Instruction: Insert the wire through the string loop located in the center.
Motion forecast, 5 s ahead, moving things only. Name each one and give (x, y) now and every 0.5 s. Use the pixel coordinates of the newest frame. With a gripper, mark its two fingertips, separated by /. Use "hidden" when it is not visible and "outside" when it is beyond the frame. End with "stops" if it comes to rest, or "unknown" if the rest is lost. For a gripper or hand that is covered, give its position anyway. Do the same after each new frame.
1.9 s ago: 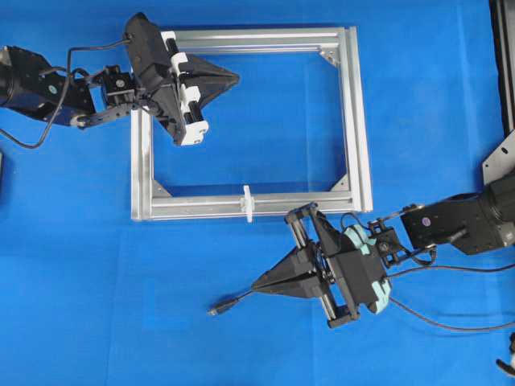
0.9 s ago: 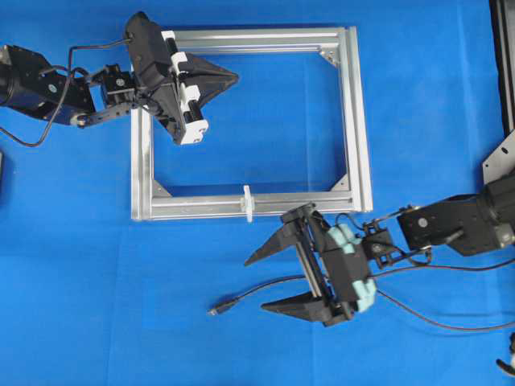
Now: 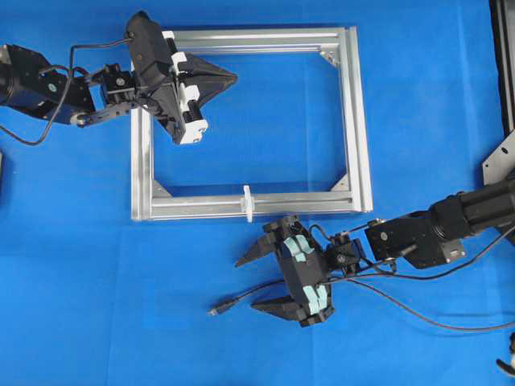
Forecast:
black wire with USB plug: (365, 289) (364, 285) (365, 281) (369, 277) (369, 277) (369, 278) (370, 278) (379, 273) (388, 267) (394, 263) (395, 253)
robot's right gripper: (252, 313)/(239, 268) (245, 291)/(245, 290) (248, 290)/(247, 288) (255, 287)/(254, 285) (256, 289)/(256, 288) (256, 290)/(256, 288) (256, 290)/(256, 288) (256, 289)/(256, 288) (286, 280)/(285, 278) (305, 273)/(304, 272) (299, 251)/(298, 249)

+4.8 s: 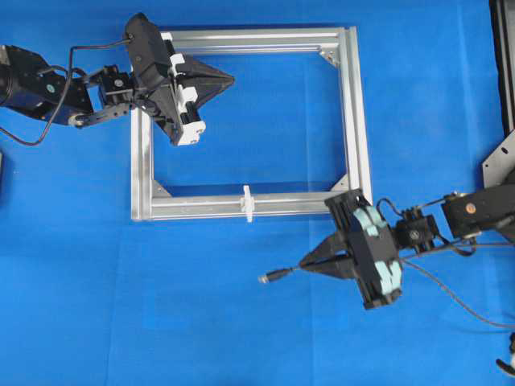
black wire with USB plug: (395, 261) (394, 242) (393, 224) (393, 212) (393, 212) (393, 212) (392, 212) (385, 217) (370, 226) (364, 231) (364, 231)
robot's left gripper: (228, 84)/(229, 87) (227, 86)/(228, 89) (227, 87)/(228, 90) (227, 87)/(228, 90) (227, 87)/(228, 90) (227, 87)/(228, 91) (227, 87)/(228, 91) (228, 89)/(229, 92) (228, 89)/(229, 92) (227, 89)/(228, 92) (226, 149)/(227, 152)
robot's right gripper: (304, 270)/(303, 269) (302, 223)/(302, 222) (303, 202)/(303, 200) (303, 201)/(303, 200) (302, 201)/(302, 200) (302, 201)/(302, 200) (302, 201)/(302, 200) (291, 202)/(291, 201) (253, 209)/(253, 208) (248, 210)/(248, 209) (248, 210)/(248, 209)

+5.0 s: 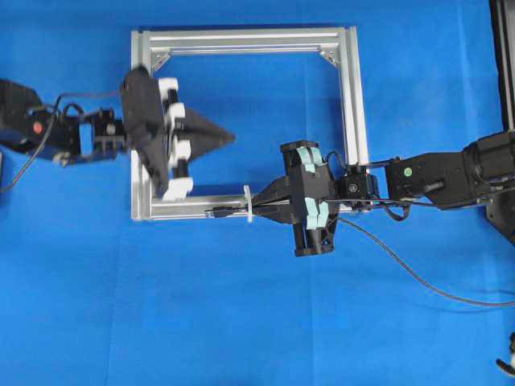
robot's left gripper: (226, 145)/(227, 148) (220, 198)/(220, 202) (221, 194)/(221, 198) (223, 168)/(220, 223) (223, 170)/(220, 223) (224, 181)/(220, 232) (225, 185)/(221, 234) (225, 186)/(221, 234) (221, 209)/(221, 217) stops
robot's right gripper: (248, 210)/(248, 209) (248, 210)/(248, 209) (248, 210)/(248, 209) (248, 210)/(248, 209) (248, 210)/(248, 209) (248, 210)/(248, 209) (248, 210)/(248, 209) (248, 210)/(248, 209) (248, 211)/(248, 210) (248, 210)/(248, 209) (253, 238)/(250, 186)

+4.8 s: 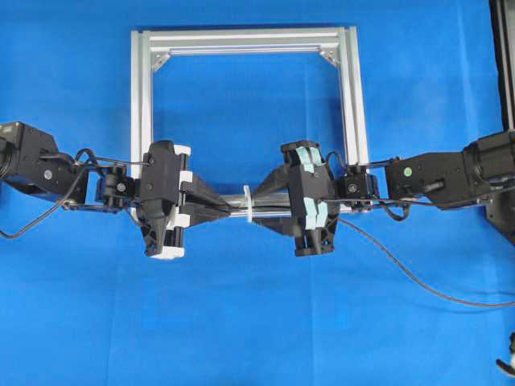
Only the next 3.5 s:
black wire with USB plug: (363, 233) (354, 236) (342, 241) (320, 249) (306, 256) (312, 257) stops
robot's left gripper: (221, 209)/(221, 217) (221, 209)/(221, 217) (182, 202)/(181, 210) (124, 198)/(123, 206) (110, 198)/(109, 206) (112, 178)/(103, 229) (118, 178)/(109, 229) (122, 171)/(113, 225)
robot's right gripper: (250, 223)/(249, 197) (254, 240)/(251, 184) (254, 240)/(250, 184) (256, 239)/(252, 183) (256, 238)/(252, 182) (256, 238)/(252, 181) (256, 237)/(253, 180) (266, 231)/(262, 171)

